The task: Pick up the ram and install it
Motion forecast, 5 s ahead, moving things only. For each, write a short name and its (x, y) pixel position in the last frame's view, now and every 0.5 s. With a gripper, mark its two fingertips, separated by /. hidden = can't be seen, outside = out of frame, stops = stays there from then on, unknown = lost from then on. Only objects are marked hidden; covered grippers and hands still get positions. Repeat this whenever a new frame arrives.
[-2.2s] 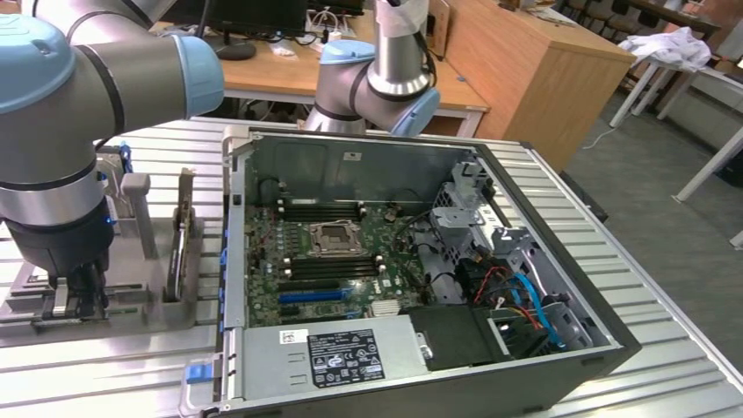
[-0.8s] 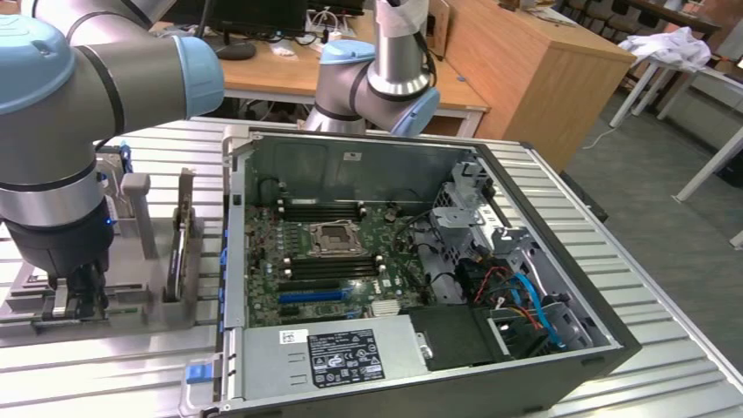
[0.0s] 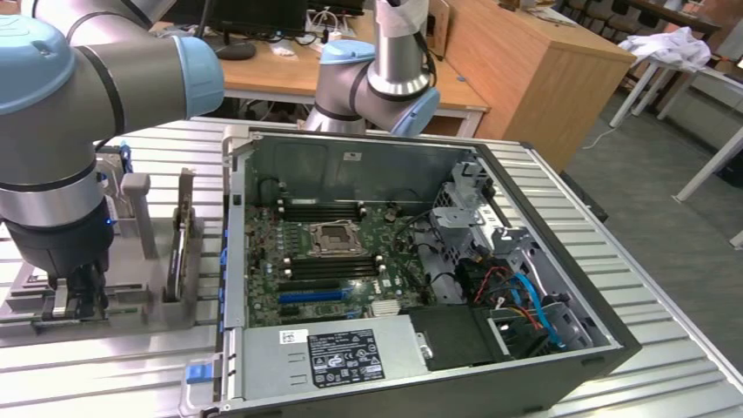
green RAM stick: (70, 317) (70, 317) (70, 317) (70, 317) (69, 316) (67, 314) (66, 312) (65, 310) (63, 305) (61, 299) (59, 293)
black robot gripper: (95, 320)/(100, 308) (95, 319)/(99, 309) (95, 318)/(98, 310) (95, 317)/(98, 311) (94, 315)/(96, 309) (92, 313)/(95, 307) (91, 311)/(93, 305) (89, 309)/(92, 303) (87, 304)/(89, 298) (84, 298)/(87, 293) (82, 292)/(84, 287)

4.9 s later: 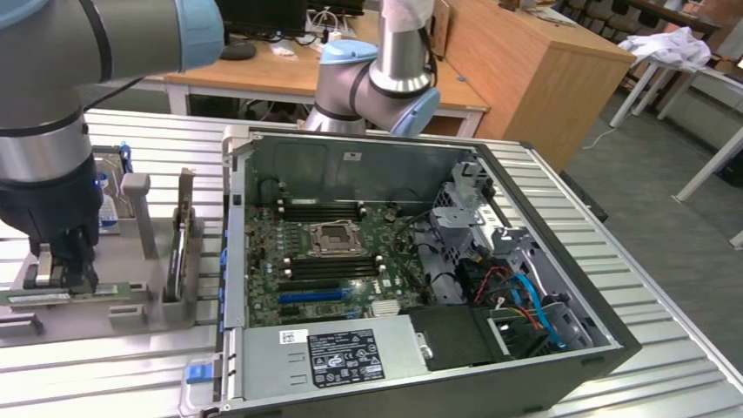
green RAM stick: (59, 294) (57, 288) (55, 282) (52, 275) (50, 268) (47, 261) (45, 254) (42, 246) (39, 238) (36, 230) (29, 216)
black robot gripper: (82, 294)/(85, 288) (80, 287)/(82, 281) (77, 279)/(79, 274) (74, 273)/(76, 267) (70, 266)/(73, 260) (67, 260)/(70, 254) (64, 253)/(67, 247) (61, 245)/(64, 239) (58, 237)/(60, 231) (54, 229)/(56, 223) (48, 214)/(50, 209)

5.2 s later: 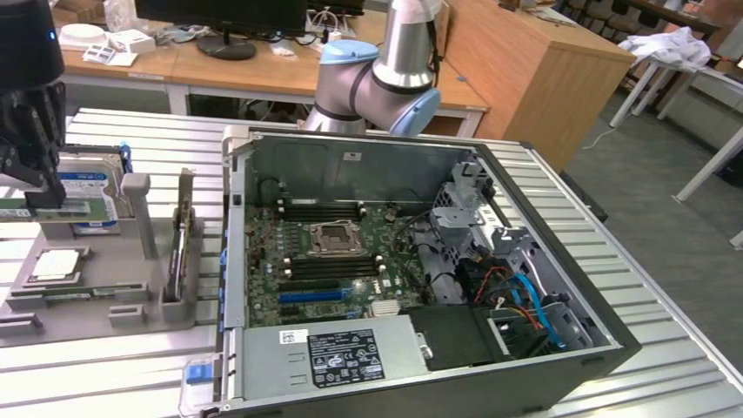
green RAM stick: (26, 210) (22, 203) (19, 196) (17, 191) (16, 190) (17, 189) (24, 188) (31, 188) (40, 189) (48, 189) (56, 189)
black robot gripper: (45, 208)/(48, 202) (42, 200)/(44, 195) (39, 194)/(41, 188) (36, 188)/(39, 182) (36, 186)/(38, 180) (37, 186)/(40, 180) (45, 186)/(47, 180) (55, 186)/(57, 180) (65, 187)/(67, 181) (74, 187)/(76, 181) (82, 187)/(85, 181)

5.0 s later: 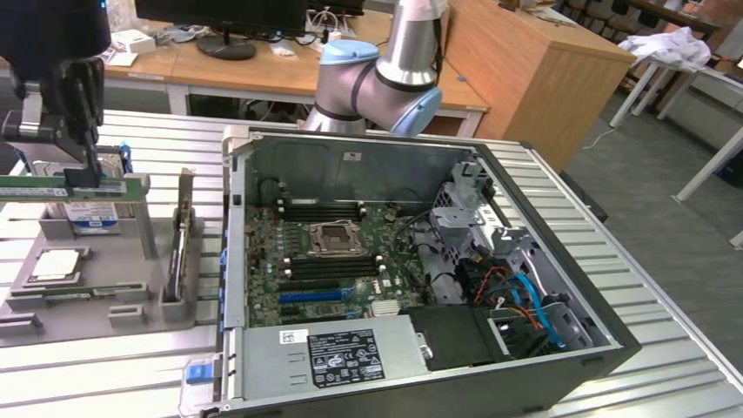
green RAM stick: (56, 189) (63, 189) (71, 189) (80, 189) (88, 189) (97, 189) (108, 189) (118, 189) (129, 190) (139, 190) (145, 190)
black robot gripper: (82, 187)/(85, 181) (91, 187)/(93, 181) (100, 187)/(102, 181) (109, 187)/(111, 181) (118, 187)/(121, 181) (128, 187)/(130, 181) (138, 188)/(141, 182) (148, 188)/(151, 182) (159, 188)/(162, 182) (169, 188)/(172, 182) (175, 188)/(178, 182)

